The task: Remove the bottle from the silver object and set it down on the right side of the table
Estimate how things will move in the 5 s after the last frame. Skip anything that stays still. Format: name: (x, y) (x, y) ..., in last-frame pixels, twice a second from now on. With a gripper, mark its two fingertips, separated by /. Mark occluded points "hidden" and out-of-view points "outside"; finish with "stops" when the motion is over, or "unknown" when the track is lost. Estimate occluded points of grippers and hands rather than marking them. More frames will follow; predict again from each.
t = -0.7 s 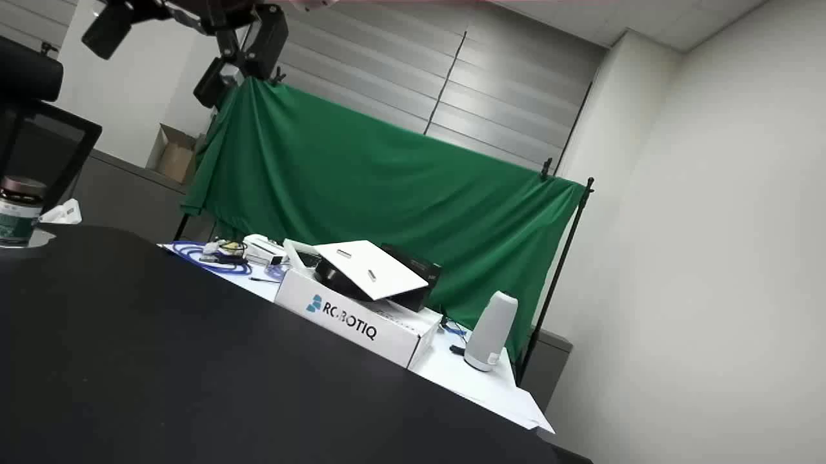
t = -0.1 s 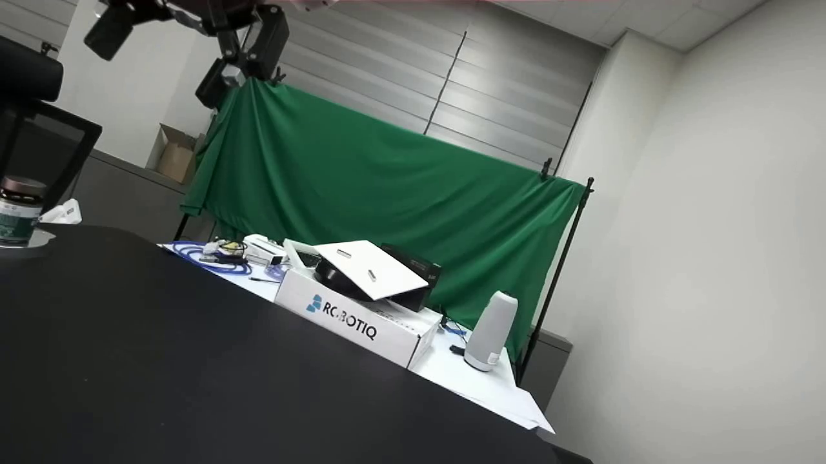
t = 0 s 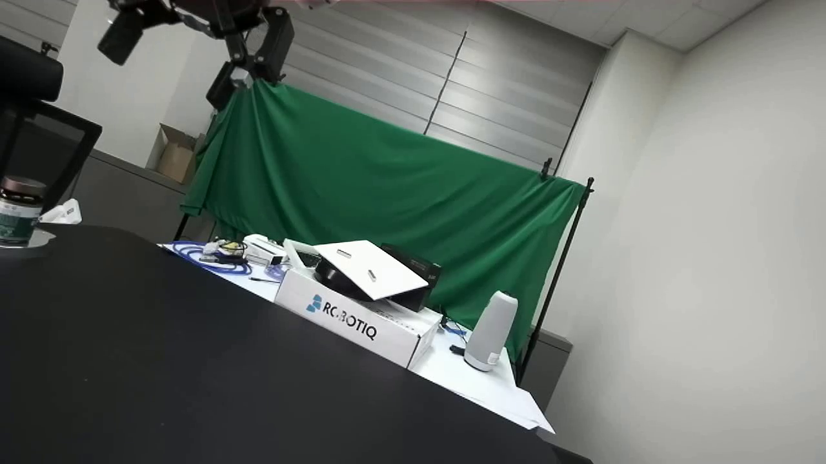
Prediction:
black two-finger gripper: (111, 58)/(218, 106) (125, 70)/(218, 103) (140, 81)/(218, 100) (150, 88)/(220, 99) (149, 111)/(212, 120) (115, 129)/(176, 139) (93, 135)/(154, 146) (82, 139)/(143, 151) (61, 155)/(123, 168) (34, 168)/(98, 181) (11, 172)/(78, 186)

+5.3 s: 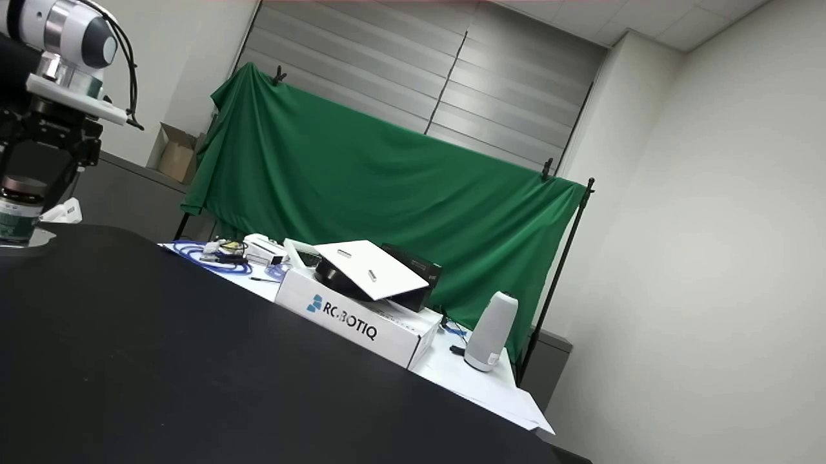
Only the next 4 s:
brown bottle with green label: (17, 211) (17, 211) (20, 210) (34, 201) (68, 196) (86, 213) (78, 247) (55, 269) (32, 292)
black two-finger gripper: (0, 177)/(66, 191) (0, 184)/(59, 198) (4, 186)/(51, 199) (17, 178)/(65, 191) (51, 170)/(96, 182) (68, 186)/(115, 194) (58, 217)/(112, 224) (33, 237)/(92, 244) (7, 258)/(72, 264)

